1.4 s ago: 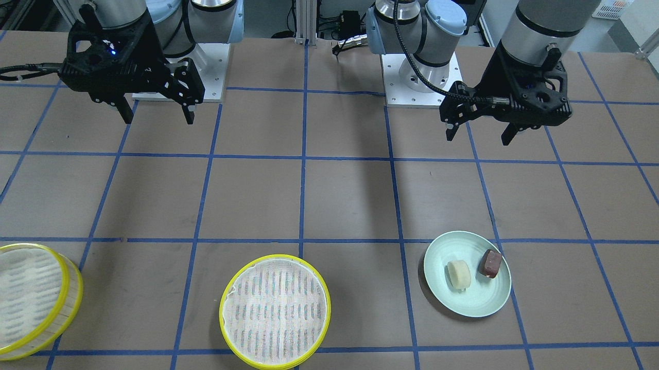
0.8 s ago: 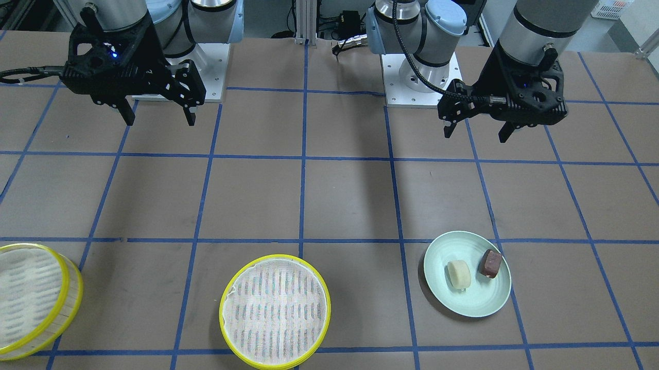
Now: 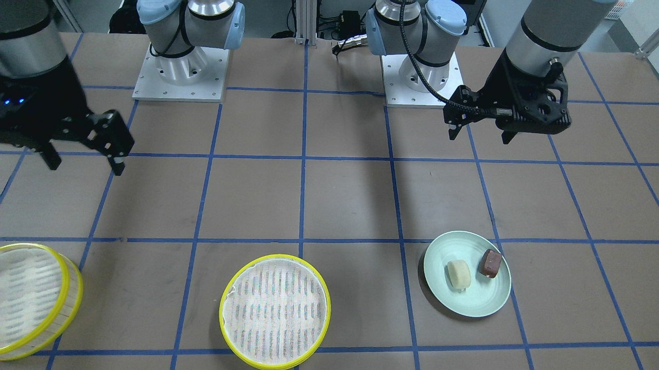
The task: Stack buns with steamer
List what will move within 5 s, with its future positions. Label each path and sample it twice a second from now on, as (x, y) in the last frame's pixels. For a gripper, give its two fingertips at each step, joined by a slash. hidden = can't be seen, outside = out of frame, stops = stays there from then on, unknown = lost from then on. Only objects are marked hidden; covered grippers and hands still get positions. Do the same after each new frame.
white bun: (459, 273) (459, 273) (459, 273) (459, 274) (459, 276) (463, 283) (447, 292) (391, 294) (335, 296) (309, 300) (306, 304)
yellow-rimmed steamer tray: (26, 300) (26, 300) (26, 300) (26, 300) (26, 300) (27, 300) (29, 296) (29, 286) (29, 277) (46, 271) (75, 268)
robot's left gripper: (500, 141)/(452, 138) (500, 186)/(456, 185) (492, 235)/(452, 237) (484, 266)/(446, 269) (471, 276)/(438, 279) (462, 279)/(448, 279) (456, 298)/(451, 299) (381, 312)/(377, 313) (322, 305)/(319, 305) (315, 305)/(309, 306) (326, 302)/(299, 307)
robot's right gripper: (120, 173)/(62, 168) (10, 223)/outside outside outside outside outside outside outside outside outside (4, 256)/(0, 255)

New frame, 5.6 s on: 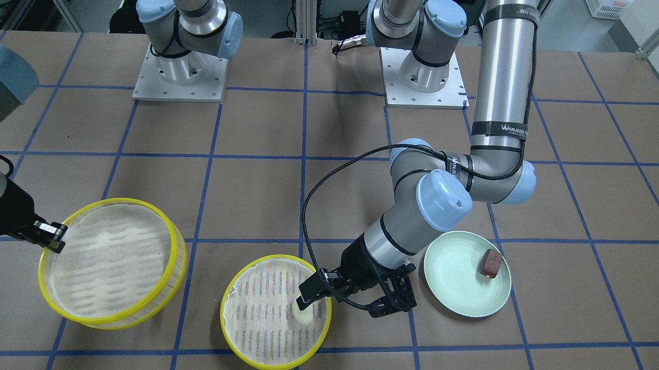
brown bun: (491, 263) hidden hidden (491, 263) (491, 263) (491, 263) (495, 270) (500, 279) (486, 277) (479, 275) (477, 275)
yellow-rimmed steamer tray: (112, 263) (190, 267) (225, 279) (254, 292) (259, 295) (262, 298) (265, 301) (269, 305) (273, 305) stops
robot's left gripper: (338, 299)/(304, 306) (441, 291)/(402, 294) (512, 270)/(472, 266) (520, 258)/(482, 248) (514, 266)/(480, 255) (503, 271)/(476, 261) (491, 273)/(482, 270) (501, 281)/(495, 279) (491, 279)/(486, 279) (478, 278)/(474, 279) (478, 278)/(473, 279)
robot's right gripper: (65, 248)/(61, 247) (140, 246)/(136, 244) (193, 259)/(188, 258) (203, 277)/(199, 276) (219, 283)/(215, 282) (213, 286)/(209, 285) (214, 294)/(210, 293) (217, 297)/(213, 296) (224, 293)/(220, 293) (225, 295)/(221, 294) (232, 300)/(216, 297)

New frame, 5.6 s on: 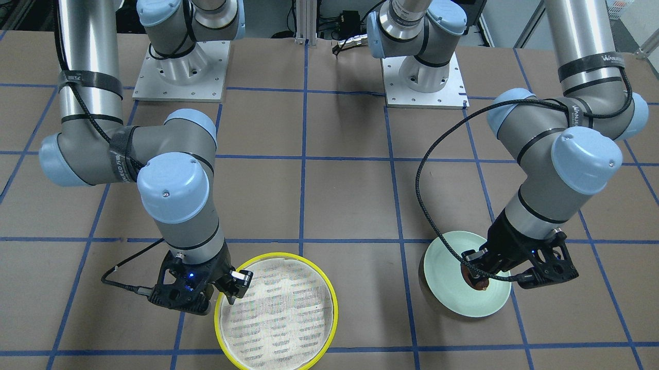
brown bun: (475, 275) (475, 275) (460, 278) (436, 283) (370, 284) (332, 282) (305, 285) (296, 330) (290, 356) stops
robot's left gripper: (477, 280)/(473, 281) (477, 280)/(472, 281) (472, 281)/(467, 281) (441, 290)/(437, 291) (374, 295)/(370, 297) (324, 290)/(320, 292) (314, 287)/(304, 293) (326, 281)/(297, 297) (342, 271)/(306, 281) (424, 248)/(381, 244) (496, 189)/(447, 189)
robot's right gripper: (234, 298)/(213, 294) (229, 286)/(201, 281) (214, 212)/(162, 204) (198, 141)/(142, 133) (196, 126)/(140, 118) (192, 132)/(135, 124) (189, 130)/(131, 123) (182, 131)/(122, 122) (182, 130)/(122, 121) (186, 122)/(126, 115) (189, 127)/(130, 126)

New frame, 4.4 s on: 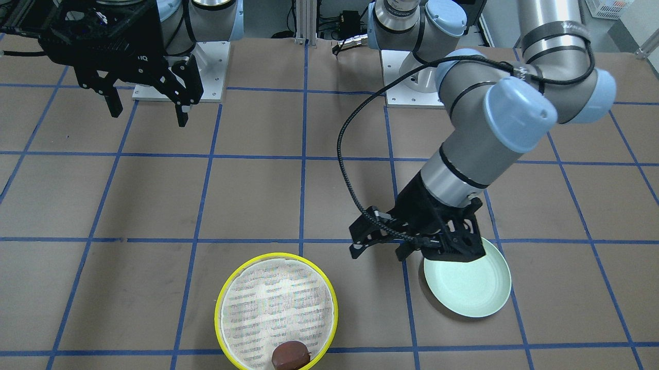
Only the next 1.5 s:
robot's left gripper: (393, 257)/(351, 257) (486, 209)/(438, 208) (508, 146)/(457, 147) (507, 136)/(457, 136)
robot's right gripper: (182, 125)/(122, 117) (193, 123)/(134, 119) (179, 135)/(119, 132) (177, 144)/(119, 141)

